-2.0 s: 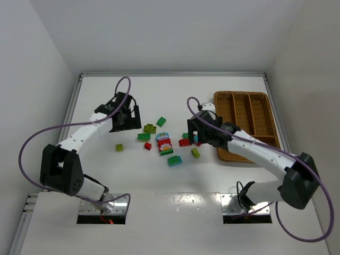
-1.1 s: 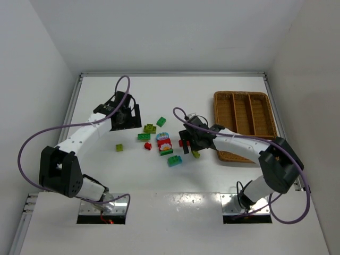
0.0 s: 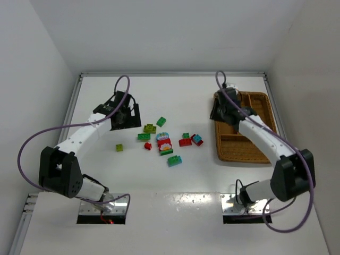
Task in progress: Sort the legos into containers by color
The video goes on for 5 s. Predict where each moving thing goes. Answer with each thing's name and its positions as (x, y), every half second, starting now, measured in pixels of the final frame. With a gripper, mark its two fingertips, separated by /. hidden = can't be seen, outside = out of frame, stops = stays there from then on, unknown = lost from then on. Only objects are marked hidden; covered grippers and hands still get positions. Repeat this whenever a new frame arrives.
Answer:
dark green brick: (161, 122) (161, 122) (161, 122) (161, 122) (161, 122) (160, 122) (189, 122) (223, 123) (243, 119) (241, 112) (240, 113)
robot's left gripper: (119, 128)/(137, 125) (119, 128)/(138, 125) (117, 128)/(136, 125) (102, 135)/(119, 128) (100, 136)/(118, 128) (101, 135)/(119, 129) stops
robot's right gripper: (211, 115)/(215, 116) (224, 107)/(228, 109) (213, 99)/(227, 104) (155, 118)/(170, 115) (154, 118)/(167, 119) (157, 118)/(165, 119) (164, 120)/(169, 121) (225, 108)/(230, 111) (245, 110)/(250, 113) (231, 100)/(242, 106) (187, 136)/(201, 133)

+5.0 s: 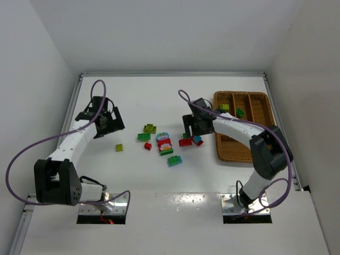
small blue brick: (197, 139) (197, 139) hidden (184, 135) (182, 136) (177, 139) (175, 140) (175, 139) (188, 124) hidden hidden
red curved brick: (197, 140) (197, 140) (196, 140) (186, 138) (178, 138) (173, 142) (171, 143) (171, 143) (167, 141) (164, 131) (161, 131)
robot's left gripper: (103, 135)/(121, 129) (104, 135)/(122, 129) (104, 135)/(122, 129) (150, 130)/(160, 130) (166, 137)/(168, 142) (172, 138)/(173, 144) (174, 142)/(174, 146) (172, 141)/(173, 143) (168, 137)/(169, 139) (162, 127)/(167, 129) (158, 128)/(163, 129)
robot's right gripper: (188, 136)/(201, 133) (190, 140)/(201, 136) (194, 140)/(199, 138) (190, 131)/(195, 129) (181, 138)/(182, 137) (175, 142)/(176, 141) (174, 142)/(174, 141) (174, 141)/(175, 140) (188, 124)/(190, 123) (241, 113)/(246, 116) (261, 106)/(266, 110)

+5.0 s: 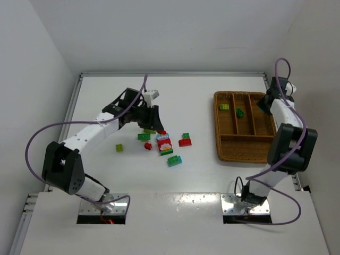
red curved brick: (160, 131) (190, 128) (220, 131) (228, 142) (225, 146) stops
small green square brick: (185, 135) (185, 135) (185, 135) (185, 135) (185, 135) (185, 135) (185, 136) hidden hidden (241, 123) hidden
robot's left gripper: (158, 128)/(163, 129) (171, 122)/(176, 123) (219, 127)/(224, 129) (228, 134)/(240, 138) (167, 130)/(180, 134) (127, 122)/(143, 121) (127, 125)/(142, 124) (127, 125)/(143, 124) (128, 126)/(143, 125) (127, 126)/(143, 125) (124, 124)/(139, 123)
robot's right gripper: (261, 107)/(265, 111) (260, 102)/(269, 110) (262, 105)/(273, 116) (261, 106)/(271, 118) (234, 110)/(246, 118) (181, 136)/(196, 134) (182, 136)/(189, 135) (199, 123)/(204, 123) (248, 114)/(253, 117) (234, 104)/(244, 109) (185, 147)/(196, 140)

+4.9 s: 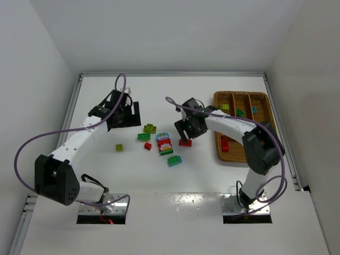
red oblong brick: (185, 142) (185, 142) (203, 138) (224, 133) (237, 139) hidden (242, 148) stops
robot's left gripper: (124, 125)/(140, 123) (124, 124)/(140, 122) (124, 124)/(140, 122) (124, 124)/(140, 122) (124, 124)/(140, 122) (121, 124)/(136, 121) (103, 127)/(118, 120) (93, 139)/(106, 130) (94, 138)/(107, 129) (99, 136)/(113, 128) (103, 136)/(118, 128)
robot's right gripper: (184, 141)/(195, 136) (183, 148)/(194, 140) (183, 141)/(187, 138) (213, 119)/(218, 120) (234, 134)/(246, 141) (184, 128)/(199, 127) (157, 146)/(170, 139) (144, 150)/(152, 143) (151, 147)/(154, 145) (223, 129)/(227, 130) (237, 139)/(249, 147)

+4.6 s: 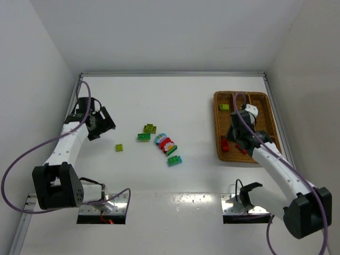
small lime square brick: (120, 148) (120, 148) (120, 148) (120, 148) (128, 140) (184, 120) (207, 120) (221, 125) hidden hidden hidden
robot's left gripper: (100, 136)/(114, 128) (103, 136)/(118, 128) (104, 144)/(119, 137) (110, 153)/(123, 147) (123, 144)/(128, 142) (185, 114)/(191, 114) (218, 114)/(223, 115) (223, 116)/(235, 115) (157, 94)/(174, 90) (102, 125)/(119, 117) (89, 124)/(106, 114)
robot's right gripper: (229, 133)/(233, 135) (235, 139)/(249, 148) (212, 123)/(227, 127) (213, 123)/(228, 127) (219, 122)/(234, 126) (241, 117)/(254, 126) (251, 125)/(263, 136) (252, 128)/(265, 140) (198, 126)/(214, 127) (155, 125)/(167, 117) (150, 129)/(159, 120)

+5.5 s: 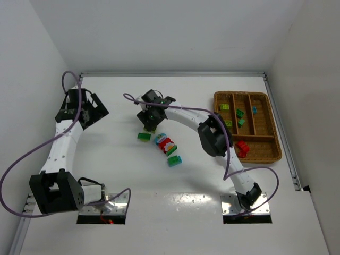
small lime square brick: (150, 127) (153, 127) (169, 123) (176, 122) (175, 125) (184, 124) (217, 116) (236, 125) (232, 127) (223, 122) (221, 121)
lime green long brick: (150, 130) (154, 129) (167, 126) (174, 124) (172, 128) (170, 127) (165, 118) (170, 120) (173, 121) (185, 115) (213, 110)
robot's left gripper: (89, 124)/(105, 114) (96, 122)/(113, 113) (145, 120)/(154, 120) (163, 126)/(166, 129) (171, 126)/(171, 130) (171, 126)/(171, 129) (162, 120)/(165, 120) (168, 116)/(174, 116) (170, 117)/(176, 118) (179, 113)/(185, 114) (213, 103)/(219, 104)
robot's right gripper: (148, 129)/(155, 123) (151, 127)/(155, 125) (176, 118)/(178, 117) (175, 121)/(176, 121) (173, 126)/(173, 125) (173, 126)/(173, 125) (207, 106)/(211, 107) (241, 129)/(246, 133) (230, 124)/(234, 127) (224, 103)/(236, 111) (248, 113)/(261, 124)

